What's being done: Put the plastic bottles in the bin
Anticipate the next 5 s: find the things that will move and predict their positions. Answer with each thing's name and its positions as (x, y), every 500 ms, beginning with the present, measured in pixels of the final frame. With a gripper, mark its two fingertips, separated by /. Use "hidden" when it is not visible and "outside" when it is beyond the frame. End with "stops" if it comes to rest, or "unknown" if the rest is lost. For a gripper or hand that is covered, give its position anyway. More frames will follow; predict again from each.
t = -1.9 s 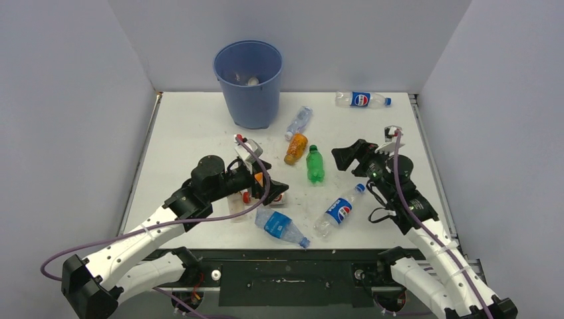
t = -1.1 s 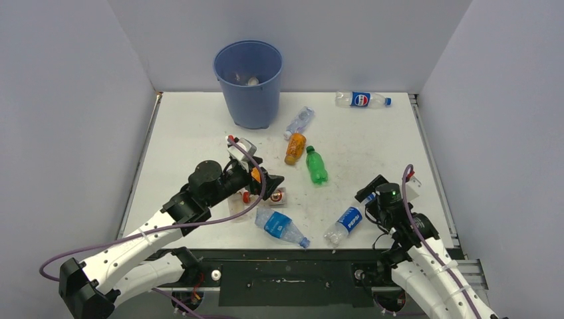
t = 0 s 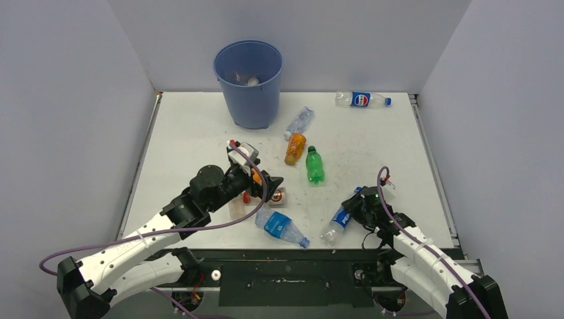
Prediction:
clear bottle with dark blue label: (341, 218) (335, 180) (320, 180) (315, 180) (312, 180) (309, 179) (308, 177) (274, 115) (256, 49) (260, 60) (266, 69)
robot's left gripper: (260, 160)/(282, 177) (245, 149)/(270, 164) (290, 129)/(306, 146) (306, 140)/(314, 148) (305, 144)/(312, 153) (302, 141)/(310, 150) (304, 141)/(308, 145) (245, 76)/(252, 78) (241, 19)/(250, 21) (256, 35)/(264, 36) (267, 55)/(274, 57)
robot's right gripper: (344, 205)/(352, 211) (330, 168)/(339, 165) (313, 174)/(320, 164) (302, 180)/(307, 168) (303, 174)/(310, 163) (302, 175)/(309, 164) (298, 178)/(310, 160) (323, 172)/(343, 153) (331, 179)/(354, 174) (324, 194)/(346, 194) (321, 198)/(342, 199)

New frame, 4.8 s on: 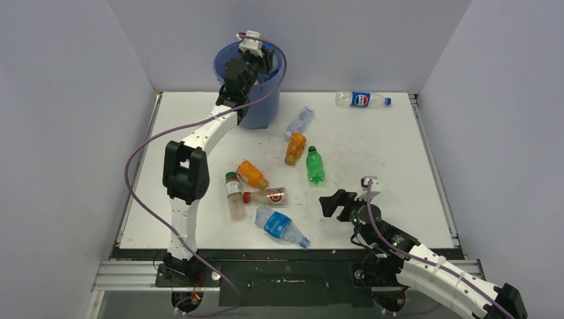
clear bottle with dark blue label: (266, 66) (267, 74) (256, 82) (249, 86) stops
green plastic bottle: (315, 166) (315, 166) (315, 166) (315, 166) (315, 166) (315, 165) (314, 163) (313, 161) (312, 163) (310, 172) (309, 178)
robot's left gripper: (265, 47)/(273, 49) (261, 57)/(283, 61) (232, 40)/(264, 43) (208, 139)/(233, 133) (220, 146)/(246, 146) (216, 146)/(245, 150) (219, 147)/(248, 152) (223, 150)/(251, 154) (249, 148)/(268, 156) (285, 150)/(298, 156) (297, 149)/(306, 155)
robot's right gripper: (320, 199)/(342, 199) (322, 197)/(344, 197) (329, 175)/(354, 178) (327, 176)/(351, 180) (320, 158)/(342, 164) (314, 161)/(335, 166) (307, 167)/(327, 171) (307, 173)/(321, 173) (313, 186)/(325, 177) (308, 193)/(316, 183) (306, 195)/(314, 184)

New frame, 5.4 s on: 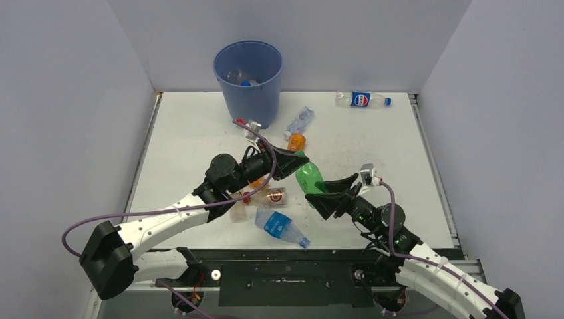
green plastic bottle: (309, 177) (279, 127) (237, 69) (236, 59) (245, 71) (247, 73) (254, 78) (257, 81) stops
robot's left gripper: (305, 155)/(307, 157) (290, 130)/(295, 134) (200, 39)/(208, 38) (220, 38)/(228, 37) (232, 55)/(240, 54) (237, 60)/(244, 59) (241, 67)/(260, 63) (232, 37)/(258, 32) (202, 100)/(232, 102) (204, 140)/(232, 143) (210, 143)/(239, 148)
robot's right gripper: (307, 194)/(314, 184) (308, 185)/(324, 172) (329, 182)/(349, 179) (326, 195)/(347, 197) (326, 198)/(346, 201) (328, 200)/(348, 204) (329, 197)/(349, 201) (332, 195)/(352, 198) (330, 170)/(353, 176) (341, 132)/(357, 147) (365, 121)/(373, 140)

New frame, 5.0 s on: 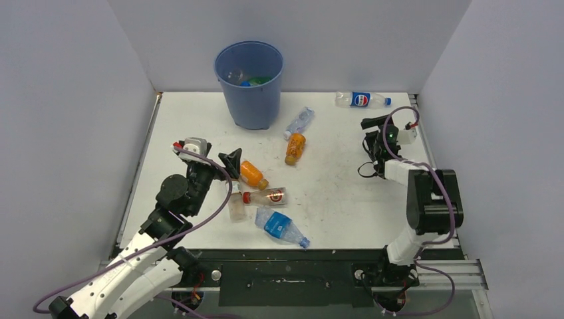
clear bottle with Pepsi logo: (362, 100) (362, 100) (362, 98) (360, 92) (359, 89) (358, 96) (357, 110) (335, 121) (303, 151) (283, 189) (278, 200)
robot's left gripper: (211, 143)/(240, 148) (216, 145)/(245, 151) (220, 147)/(248, 154) (221, 148)/(249, 154) (222, 148)/(250, 155) (222, 148)/(250, 155) (219, 147)/(247, 154) (219, 147)/(247, 153) (236, 147)/(261, 161) (260, 158)/(277, 180) (273, 169)/(285, 191)
robot's right gripper: (365, 120)/(373, 140) (366, 107)/(368, 125) (364, 95)/(365, 113) (360, 82)/(359, 100) (358, 87)/(357, 98) (357, 96)/(356, 98) (357, 110)/(356, 115) (337, 115)/(338, 119) (303, 158)/(308, 155) (286, 203)/(290, 197) (282, 211)/(286, 203)

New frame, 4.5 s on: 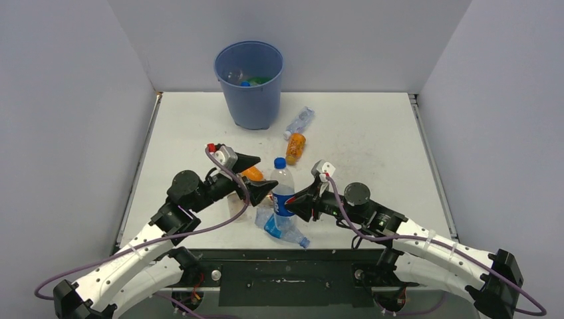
clear bottle with Pepsi logo: (282, 191) (278, 200) (278, 204) (281, 195) (287, 188) (290, 185) (278, 158) (257, 109) (246, 69) (246, 51) (260, 65)
robot's left gripper: (261, 159)/(277, 180) (273, 169)/(285, 191) (280, 180)/(283, 187) (273, 169)/(277, 177) (274, 160)/(280, 178) (272, 145)/(281, 162) (282, 155)/(284, 158) (249, 96)/(256, 98) (213, 42)/(220, 40) (225, 23)/(233, 22) (259, 55)/(266, 56)
robot's right gripper: (286, 203)/(290, 197) (282, 211)/(286, 204) (280, 214)/(285, 206) (279, 217)/(294, 195) (282, 209)/(290, 198) (285, 206)/(293, 195) (284, 207)/(295, 193) (290, 206)/(306, 185) (312, 204)/(332, 197) (315, 202)/(338, 196) (315, 200)/(339, 195)

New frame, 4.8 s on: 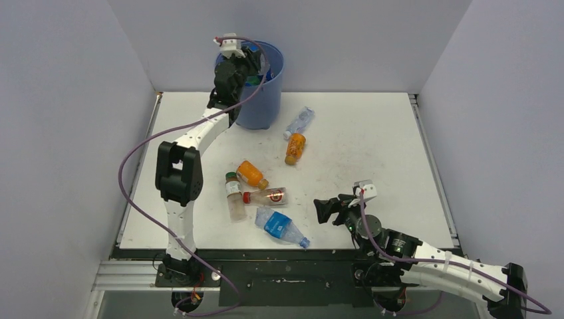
clear bottle with Pepsi logo: (258, 63) (263, 69) (266, 74) stops
water bottle with light blue label: (280, 226) (280, 226) (280, 226) (280, 226) (280, 226) (280, 226) (280, 225) (279, 219) (279, 202) stops
robot's left gripper: (251, 51)/(258, 51) (263, 61)/(270, 62) (262, 50)/(288, 55) (219, 47)/(256, 55) (238, 145)/(263, 156) (253, 162)/(274, 177) (252, 163)/(274, 180) (247, 160)/(270, 178) (241, 158)/(263, 182) (247, 163)/(260, 196) (271, 187)/(272, 221)
robot's right gripper: (315, 200)/(338, 195) (314, 202)/(338, 196) (313, 199)/(338, 193) (314, 193)/(339, 190) (297, 206)/(318, 200) (289, 244)/(309, 229) (287, 241)/(307, 226) (294, 237)/(302, 230) (295, 222)/(303, 215) (304, 223)/(312, 215) (298, 219)/(306, 210)

